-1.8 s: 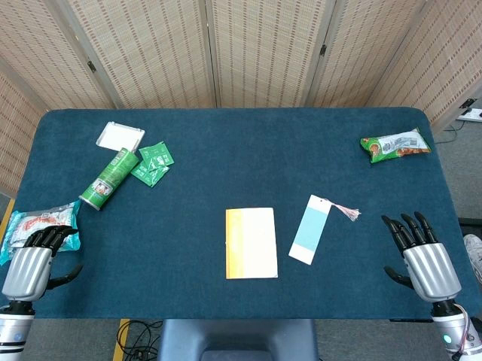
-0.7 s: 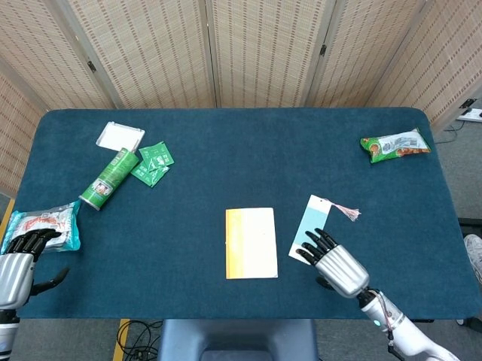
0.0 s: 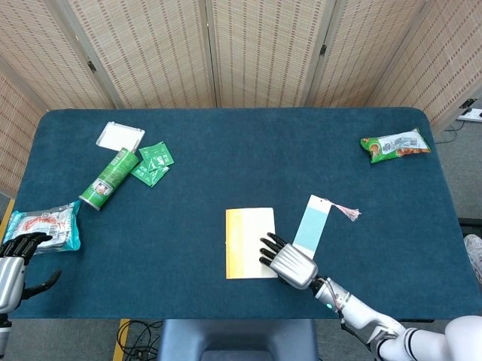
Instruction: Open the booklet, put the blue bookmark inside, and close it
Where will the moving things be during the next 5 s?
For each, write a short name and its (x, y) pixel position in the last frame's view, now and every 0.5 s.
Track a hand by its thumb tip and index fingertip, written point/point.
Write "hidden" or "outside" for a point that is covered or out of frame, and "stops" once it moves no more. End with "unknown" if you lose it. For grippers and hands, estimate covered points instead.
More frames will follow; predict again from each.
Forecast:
white booklet with yellow spine: (251, 243) (251, 242) (251, 242) (249, 239) (248, 236) (248, 237) (247, 237) (237, 236) (227, 237) stops
left robot hand: (61, 271)/(52, 238) (59, 272)/(51, 238) (57, 273)/(49, 239) (57, 273)/(49, 240) (56, 274)/(48, 241) (56, 276)/(48, 243) (57, 277)/(50, 245) (55, 279)/(48, 247) stops
right robot hand: (275, 274)/(259, 259) (269, 271)/(253, 259) (264, 269)/(246, 259) (253, 261)/(233, 251) (240, 255)/(215, 241) (229, 249)/(196, 223) (225, 237)/(199, 196) (206, 244)/(178, 212) (195, 252)/(172, 228) (195, 255)/(176, 235) (220, 245)/(199, 222)

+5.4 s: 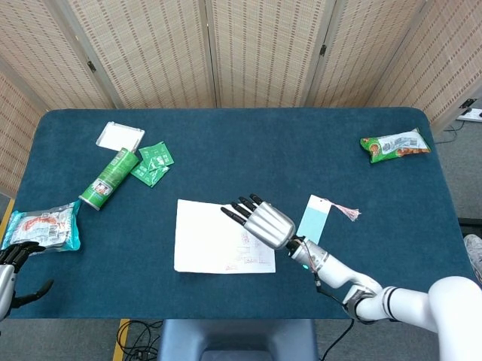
blue bookmark with pink tassel: (310, 229) (310, 229) (310, 229) (310, 229) (311, 229) (312, 230) (301, 229) (273, 230) (247, 236) (233, 238) (229, 238)
right robot hand: (245, 234)/(221, 208) (288, 244)/(275, 235) (304, 240)/(289, 232) (306, 239)/(290, 232) (306, 239)/(291, 233) (305, 238)/(293, 234) (295, 239)/(283, 235) (269, 245)/(256, 243) (245, 252)/(232, 254) (232, 253)/(219, 256) (228, 253)/(214, 256)

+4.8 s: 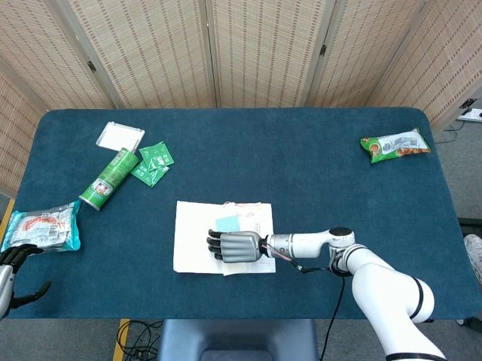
right robot hand: (228, 253)/(215, 256) (228, 253)/(213, 256) (228, 253)/(211, 254) (231, 252)/(213, 252) (230, 246)/(213, 243) (227, 240)/(209, 236) (227, 235)/(211, 230) (228, 231)/(213, 227) (229, 230)/(214, 226) (229, 227)/(214, 224) (226, 226)/(212, 222)

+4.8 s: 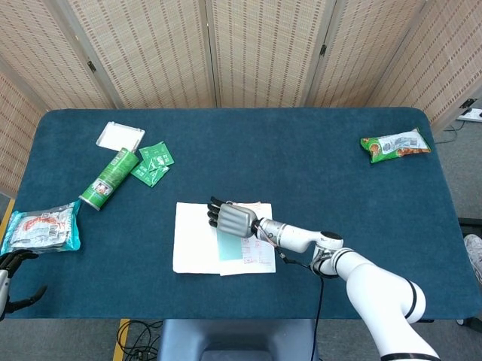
white booklet with yellow spine: (224, 238) (224, 238) (224, 238) (224, 238) (224, 238) (224, 238) (224, 238) (224, 238) (225, 237) (229, 237) (243, 237)
left robot hand: (46, 286)/(38, 256) (47, 286)/(38, 256) (47, 286)/(40, 256) (47, 284)/(40, 253) (53, 278)/(47, 247) (84, 256)/(84, 225) (113, 239)/(121, 206) (142, 242)/(156, 204) (170, 247)/(185, 208) (190, 243)/(204, 200) (214, 235)/(225, 190)
right robot hand: (224, 226)/(209, 222) (228, 225)/(215, 221) (231, 224)/(218, 220) (230, 226)/(212, 219) (230, 238)/(206, 225) (276, 231)/(250, 209) (316, 227)/(288, 197) (331, 227)/(303, 196) (338, 226)/(310, 191) (344, 226)/(316, 187) (345, 224)/(318, 185)

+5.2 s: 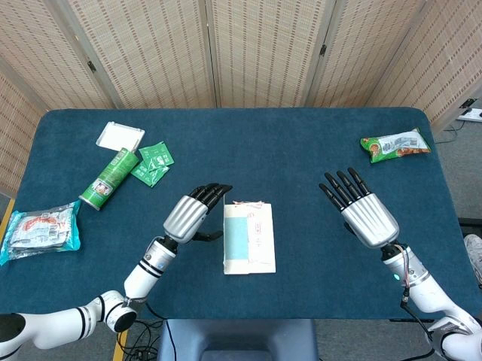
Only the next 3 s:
left robot hand: (223, 232)/(233, 187) (245, 241)/(259, 197) (245, 251)/(263, 211) (243, 256)/(261, 219) (220, 249)/(231, 211) (161, 227)/(159, 183) (96, 238)/(85, 192)
right robot hand: (345, 223)/(319, 184) (343, 223)/(317, 184) (343, 223)/(318, 185) (345, 224)/(321, 184) (352, 225)/(330, 185) (365, 228)/(349, 187) (381, 238)/(371, 195)

